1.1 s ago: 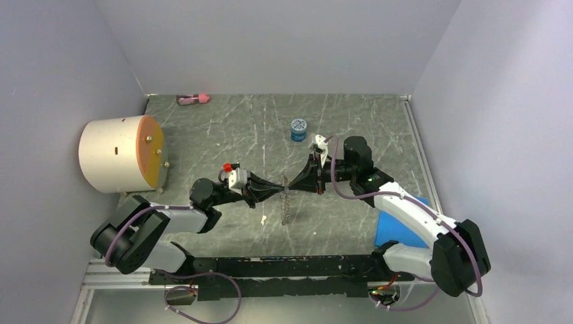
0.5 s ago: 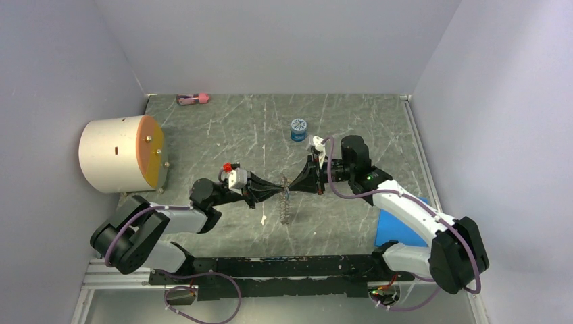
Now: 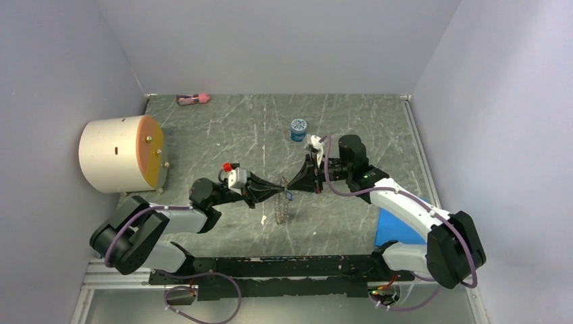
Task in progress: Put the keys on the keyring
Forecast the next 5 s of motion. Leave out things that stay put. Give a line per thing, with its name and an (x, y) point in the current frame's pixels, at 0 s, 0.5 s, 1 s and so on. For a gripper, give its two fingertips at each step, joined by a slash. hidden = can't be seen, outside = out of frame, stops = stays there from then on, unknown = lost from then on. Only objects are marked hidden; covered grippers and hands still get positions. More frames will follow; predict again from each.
large metal keyring disc: (283, 200) (282, 199) (284, 200) (277, 202) (275, 203) (281, 196) (288, 182) (289, 178) (288, 184) (287, 193) (286, 196)
blue-headed key: (289, 195) (290, 192) (290, 192) (283, 195) (279, 196) (283, 190) (290, 176) (289, 173) (283, 183) (280, 195) (280, 200)
yellow-headed key: hidden hidden (287, 183) (282, 184) (280, 185) (286, 179) (291, 166) (287, 161) (282, 167) (274, 177) (271, 184)
robot's left gripper: (284, 188)/(284, 188) (284, 187)/(284, 187) (284, 186)/(284, 186) (278, 188)/(278, 188) (274, 189)/(274, 189) (278, 186)/(278, 186) (286, 164)/(286, 164) (288, 163)/(288, 163) (277, 175)/(277, 175) (271, 186)/(271, 186) (261, 178)/(273, 187)
robot's right gripper: (287, 187)/(287, 186) (285, 185)/(285, 184) (286, 185)/(287, 176) (297, 184)/(305, 165) (300, 182)/(312, 162) (305, 177)/(321, 160) (308, 176)/(325, 159) (305, 180)/(320, 165) stops

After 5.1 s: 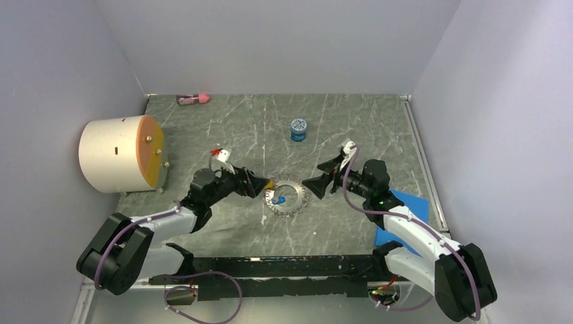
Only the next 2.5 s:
robot's left gripper: (253, 172)/(268, 179) (205, 165)/(219, 161) (167, 162)/(189, 154) (176, 170)/(198, 166) (179, 156)/(201, 154) (180, 159)/(202, 157)
robot's right gripper: (303, 181)/(317, 166) (340, 156)/(357, 155) (367, 154)/(390, 161) (377, 161)/(400, 170) (367, 153)/(391, 157) (366, 155)/(390, 159)

